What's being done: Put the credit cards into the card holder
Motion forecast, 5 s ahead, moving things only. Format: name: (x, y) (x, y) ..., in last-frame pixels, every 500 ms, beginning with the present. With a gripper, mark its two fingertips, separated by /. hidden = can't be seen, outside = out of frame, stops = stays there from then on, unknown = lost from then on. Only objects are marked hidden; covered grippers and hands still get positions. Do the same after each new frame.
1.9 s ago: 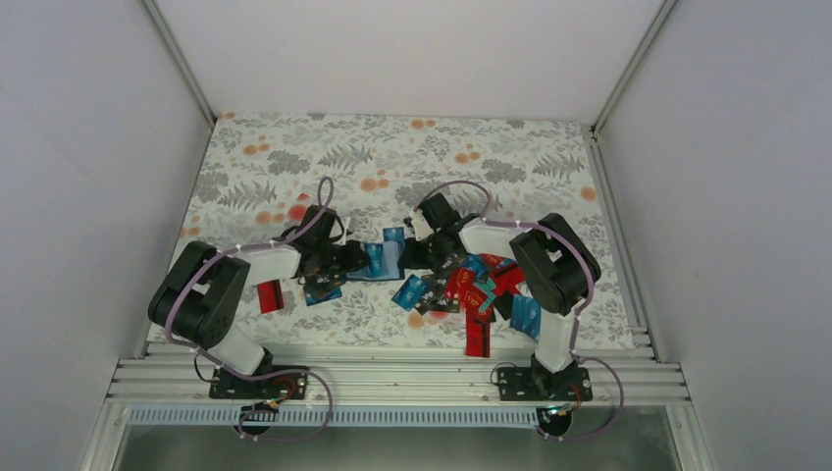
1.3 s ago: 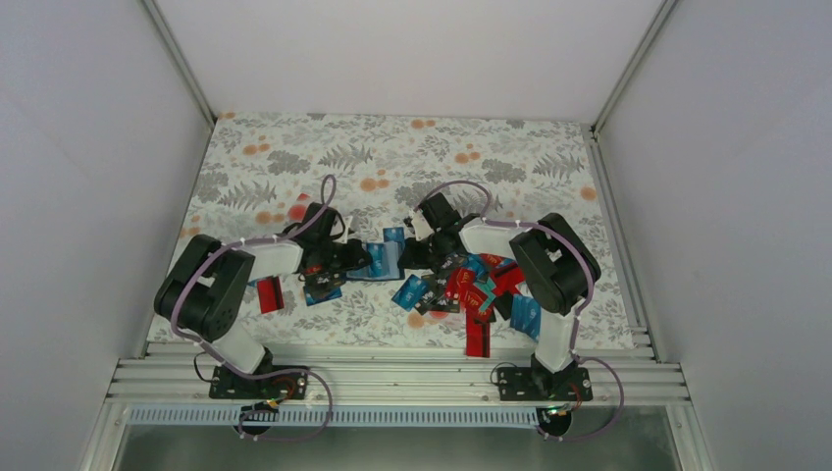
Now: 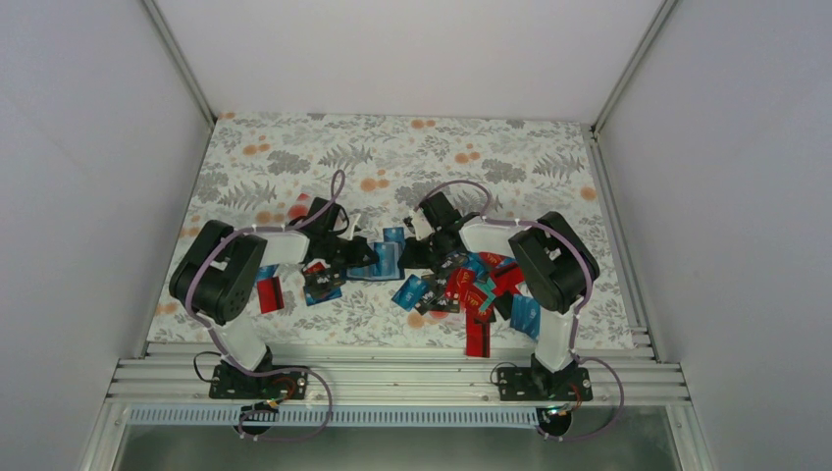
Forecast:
robot's left gripper: (377, 260)/(378, 260) (378, 261)/(379, 261) (378, 261)/(379, 261) (377, 262)/(380, 262) (365, 269)/(377, 267) (357, 256)/(371, 256) (366, 266)/(367, 266) stops

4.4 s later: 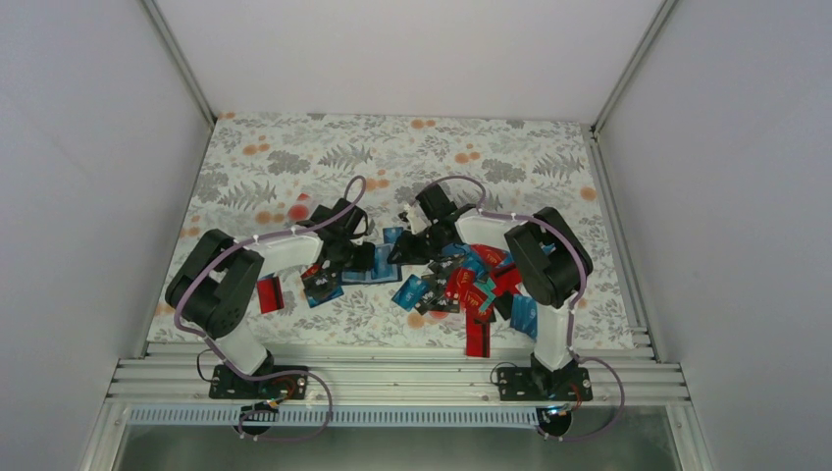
robot's left gripper: (371, 264)/(371, 264) (371, 264)/(372, 264) (371, 265)/(372, 265) (368, 264)/(369, 264) (363, 259)/(363, 259) (336, 250)/(337, 250) (341, 261)/(342, 261) (355, 269)/(356, 269) (367, 265)/(368, 265) stops
robot's right gripper: (389, 261)/(397, 262) (389, 261)/(396, 262) (386, 262)/(393, 262) (378, 256)/(384, 257) (371, 255)/(377, 256) (355, 251)/(361, 251) (365, 258)/(375, 257) (384, 258)/(394, 258) stops

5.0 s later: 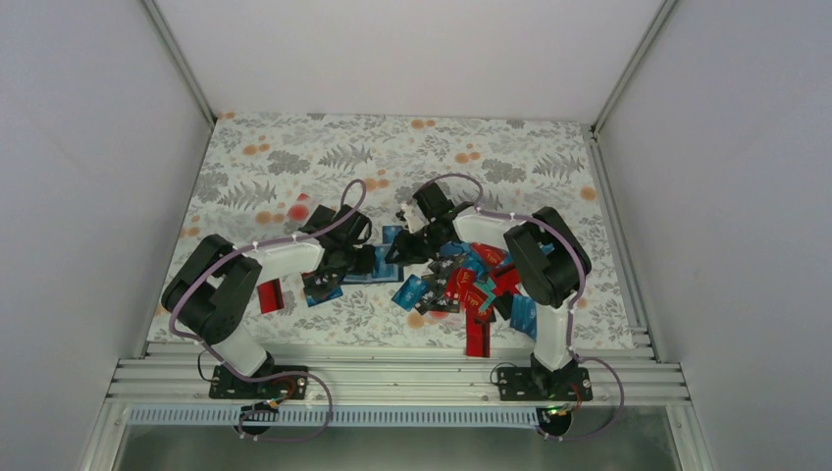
robot's left gripper: (369, 266)/(370, 266) (369, 266)/(370, 266) (370, 266)/(370, 266) (369, 266)/(369, 266) (369, 267)/(369, 267) (356, 260)/(357, 261) (329, 250)/(330, 250) (351, 251)/(352, 252) (405, 255)/(406, 255) (437, 269)/(437, 269) (446, 279)/(446, 279)
robot's right gripper: (387, 261)/(395, 261) (388, 263)/(396, 264) (386, 263)/(395, 265) (382, 263)/(390, 265) (370, 256)/(378, 257) (361, 254)/(369, 255) (340, 258)/(347, 259) (363, 239)/(371, 238) (448, 249)/(461, 252) (483, 272)/(498, 280) (465, 284)/(477, 293)

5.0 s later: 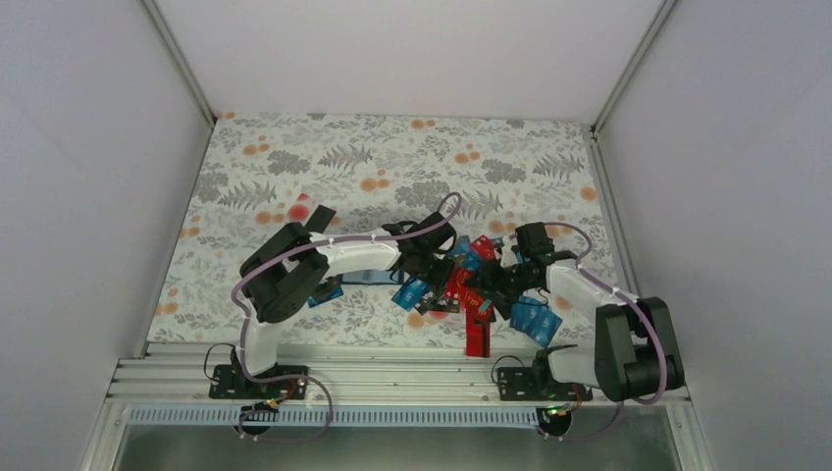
red credit card: (459, 284) (459, 284) (458, 284) (457, 284) (456, 284) (457, 283) (465, 277) (456, 244) (437, 228) (410, 229) (391, 249)
robot's left gripper: (446, 279)/(447, 279) (455, 271)/(456, 271) (456, 269)/(456, 269) (456, 269)/(456, 270) (456, 271)/(456, 271) (449, 274)/(449, 275) (439, 255)/(441, 256) (412, 226)/(420, 230) (406, 221)/(415, 226) (360, 244)/(371, 245) (328, 257)/(339, 256)
robot's right gripper: (465, 284)/(477, 293) (463, 283)/(474, 291) (461, 284)/(472, 293) (459, 283)/(468, 291) (461, 290)/(464, 292) (463, 289)/(464, 290) (468, 285)/(469, 286) (461, 254)/(462, 254) (449, 232)/(449, 232) (413, 232)/(413, 232) (394, 256)/(394, 256)

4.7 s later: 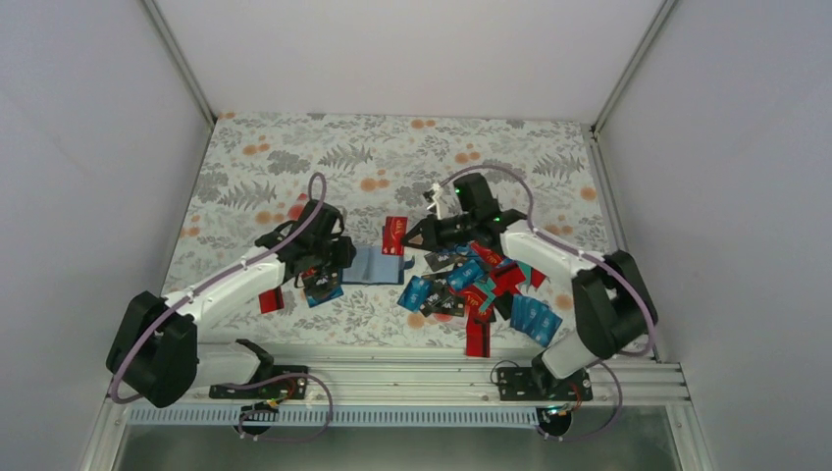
red credit card: (394, 235) (387, 263) (382, 271) (380, 271) (379, 271) (377, 268) (379, 270) (377, 269) (375, 266) (372, 263) (371, 260)
robot's right gripper: (401, 242)/(401, 242) (393, 267)/(394, 267) (387, 275)/(388, 276) (385, 275)/(386, 275) (384, 274)/(385, 275) (383, 272)/(384, 272) (385, 274)/(386, 274) (383, 272)/(384, 272) (381, 271)/(382, 271) (379, 267)/(380, 267) (376, 265)/(377, 265)

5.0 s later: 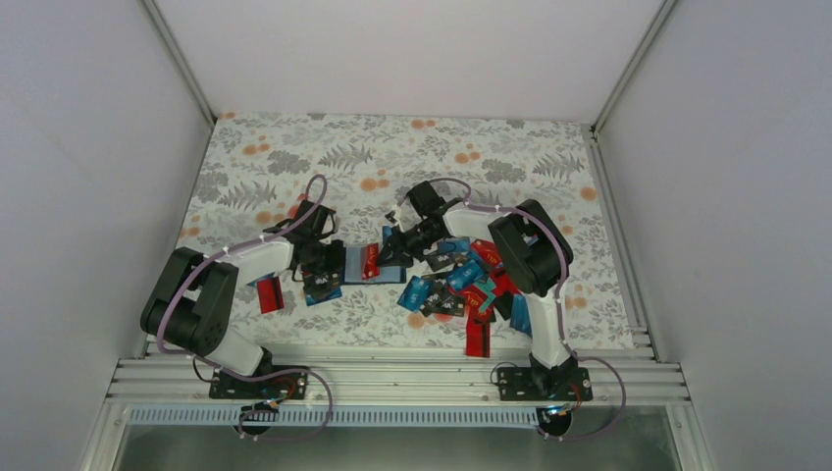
red credit card: (370, 260) (368, 260) (365, 261) (362, 263) (358, 265) stops
robot's left gripper: (339, 261)/(344, 261) (339, 262)/(344, 262) (339, 262)/(344, 262) (339, 262)/(344, 262) (338, 263)/(344, 263) (337, 265)/(342, 264) (336, 265)/(342, 264) (334, 262)/(340, 261) (335, 256)/(341, 255) (360, 252)/(370, 252) (396, 245)/(409, 249)
robot's right gripper: (376, 265)/(377, 265) (373, 265)/(374, 265) (372, 266)/(372, 267) (369, 267)/(370, 268) (365, 270)/(366, 271) (362, 272)/(363, 273) (362, 275)/(367, 277) (365, 272)/(373, 274) (373, 251)/(382, 251) (414, 242)/(425, 243) (447, 255)/(459, 258)

